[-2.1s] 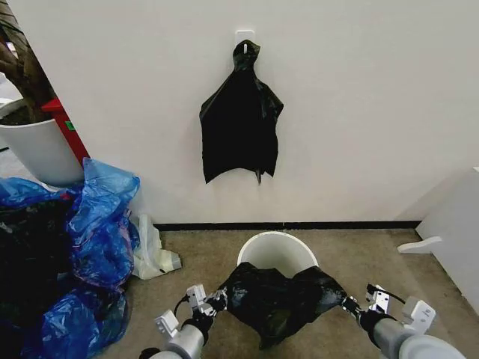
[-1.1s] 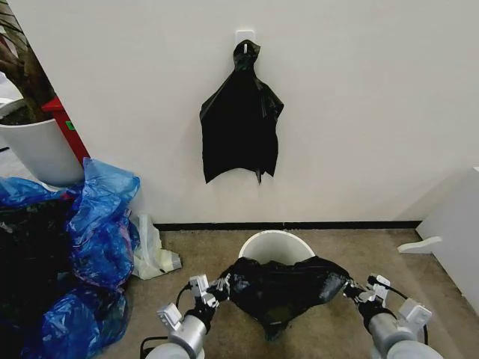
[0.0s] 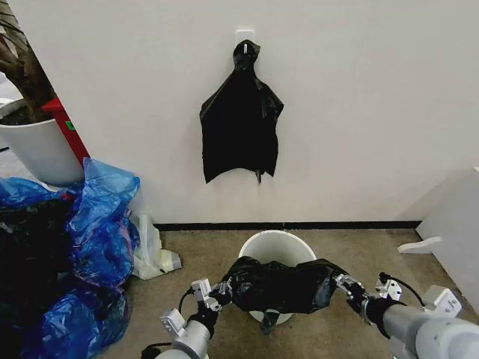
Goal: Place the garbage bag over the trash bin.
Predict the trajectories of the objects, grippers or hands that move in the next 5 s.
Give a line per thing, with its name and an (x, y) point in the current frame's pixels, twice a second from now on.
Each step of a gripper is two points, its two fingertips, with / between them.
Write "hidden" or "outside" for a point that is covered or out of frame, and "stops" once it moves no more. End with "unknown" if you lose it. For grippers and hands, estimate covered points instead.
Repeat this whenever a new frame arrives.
robot's left gripper: (233, 271)/(233, 271) (230, 267)/(230, 267) (230, 264)/(230, 264) (229, 259)/(229, 259) (230, 255)/(230, 255) (232, 257)/(232, 257) (234, 258)/(234, 258) (234, 269)/(234, 269) (234, 275)/(234, 275) (233, 267)/(233, 267) (230, 271)/(230, 271)
robot's right gripper: (346, 297)/(331, 277) (336, 299)/(314, 274) (359, 262)/(334, 244) (353, 259)/(335, 257) (322, 304)/(316, 292) (319, 302)/(313, 289) (319, 299)/(316, 295) (315, 309)/(315, 309) (319, 317)/(319, 316) (329, 305)/(329, 304) (328, 301)/(328, 301)

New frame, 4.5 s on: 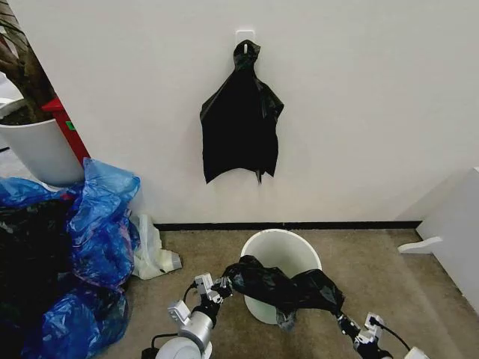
robot's left gripper: (233, 267)/(233, 267) (230, 271)/(230, 271) (231, 274)/(231, 274) (222, 291)/(233, 289) (215, 303)/(237, 303) (208, 290)/(226, 298) (190, 265)/(204, 272) (174, 244)/(196, 244) (175, 236)/(201, 233) stops
robot's right gripper: (329, 305)/(329, 304) (328, 301)/(328, 301) (329, 303)/(329, 303) (331, 308)/(321, 303) (342, 312)/(323, 303) (343, 312)/(323, 306) (344, 305)/(323, 300) (360, 261)/(333, 262) (365, 205)/(338, 212) (321, 203)/(303, 216) (298, 220)/(285, 234)

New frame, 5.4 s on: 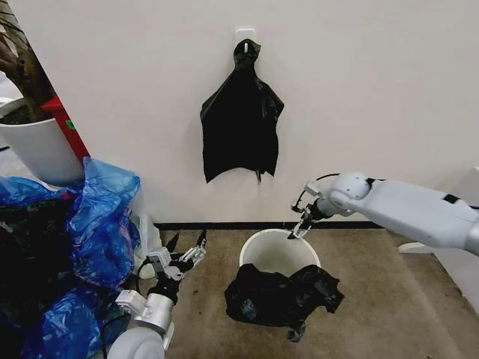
black garbage bag: (283, 299) (284, 296) (287, 289) (273, 283) (262, 251) (262, 267) (258, 273) (251, 273) stops
white trash bin: (279, 276) (280, 274) (281, 271) (277, 262) (283, 242) (285, 259) (279, 270) (274, 273) stops
robot's left gripper: (178, 235)/(203, 231) (180, 233)/(205, 229) (179, 234)/(203, 229) (180, 235)/(204, 230) (176, 229)/(201, 224) (176, 232)/(200, 226) (177, 232)/(201, 227) (180, 234)/(204, 230) (171, 233)/(196, 229) (165, 236)/(190, 232) (166, 236)/(192, 231)
robot's right gripper: (299, 220)/(288, 236) (290, 231)/(282, 246) (282, 238)/(279, 242) (284, 235)/(284, 235) (310, 235)/(310, 235) (319, 259)/(319, 259) (311, 273)/(311, 273) (312, 278)/(305, 274) (329, 243)/(302, 238) (275, 240)/(245, 240) (263, 252)/(235, 252)

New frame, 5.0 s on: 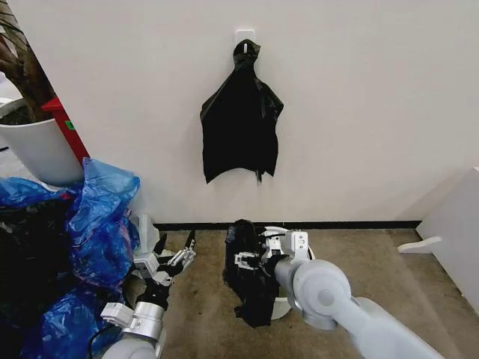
black garbage bag: (251, 273) (251, 273) (252, 273) (253, 267) (254, 266) (255, 266) (256, 266) (257, 266) (257, 266) (254, 263) (255, 251)
white trash bin: (275, 272) (275, 272) (275, 272) (275, 272) (275, 272) (275, 272) (275, 272) (276, 272) (277, 272) (272, 269) (265, 253)
robot's left gripper: (166, 236)/(192, 231) (165, 235)/(191, 230) (170, 237)/(196, 232) (187, 238)/(214, 240) (201, 236)/(227, 241) (226, 247)/(252, 251) (233, 248)/(259, 252) (238, 250)/(260, 253) (244, 257)/(252, 258) (239, 256)/(240, 256) (229, 250)/(229, 250)
robot's right gripper: (263, 252)/(235, 252) (257, 254)/(242, 253) (259, 252)/(259, 252) (267, 248)/(267, 248) (269, 253)/(269, 253) (269, 249)/(269, 249) (270, 250)/(269, 250) (270, 250)/(270, 250) (270, 246)/(270, 246) (280, 248)/(279, 248) (286, 240)/(286, 240)

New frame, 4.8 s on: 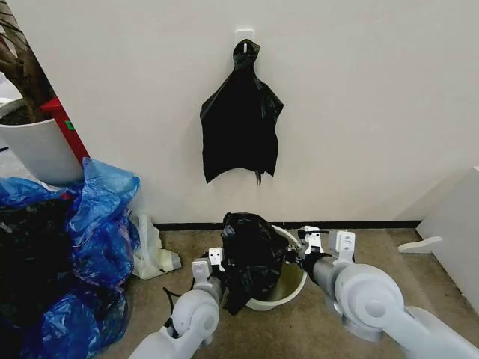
black garbage bag: (253, 260) (257, 238) (269, 235) (274, 231) (277, 227) (271, 222) (272, 231) (264, 230) (267, 232) (270, 235) (275, 240)
white trash bin: (268, 266) (260, 234) (264, 236) (272, 239) (275, 240) (268, 235) (269, 243) (262, 241) (265, 243) (268, 246) (271, 251)
robot's left gripper: (232, 256)/(232, 256) (222, 225)/(223, 225) (224, 220)/(225, 220) (233, 221)/(233, 221) (235, 217)/(236, 217) (231, 224)/(232, 223) (230, 224)/(230, 224) (227, 218)/(228, 219) (230, 220)/(231, 220) (232, 220)/(232, 220) (236, 224)/(236, 224)
robot's right gripper: (283, 245)/(283, 245) (306, 231)/(306, 231) (329, 217)/(329, 217) (324, 228)/(324, 228) (331, 236)/(330, 236) (347, 227)/(329, 227) (369, 200)/(334, 201) (322, 205)/(295, 231) (316, 208)/(292, 235) (315, 211)/(296, 234) (302, 217)/(292, 229)

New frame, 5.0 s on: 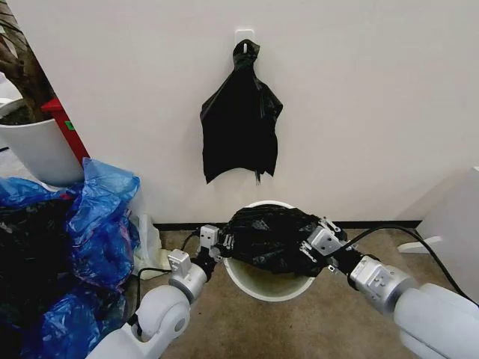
black garbage bag: (274, 239) (286, 251) (296, 261) (303, 271) (304, 279) (290, 262) (277, 245) (265, 230) (262, 225) (265, 229) (269, 234)
white trash bin: (271, 251) (274, 260) (279, 271) (290, 283) (297, 290) (285, 273) (273, 257) (263, 241) (260, 235) (263, 238) (266, 241)
robot's left gripper: (235, 224)/(236, 224) (237, 228)/(238, 229) (242, 237)/(242, 238) (251, 241)/(251, 242) (260, 244)/(260, 244) (253, 242)/(254, 242) (232, 230)/(232, 230) (219, 218)/(220, 219) (224, 211)/(225, 212) (229, 212)/(230, 212) (231, 215)/(232, 215)
robot's right gripper: (303, 217)/(292, 230) (297, 222)/(296, 222) (301, 204)/(300, 204) (306, 211)/(306, 211) (308, 219)/(308, 219) (314, 205)/(307, 213) (347, 165)/(317, 173) (316, 210)/(286, 217) (304, 235)/(280, 257) (294, 243)/(281, 255) (279, 260)/(279, 261)

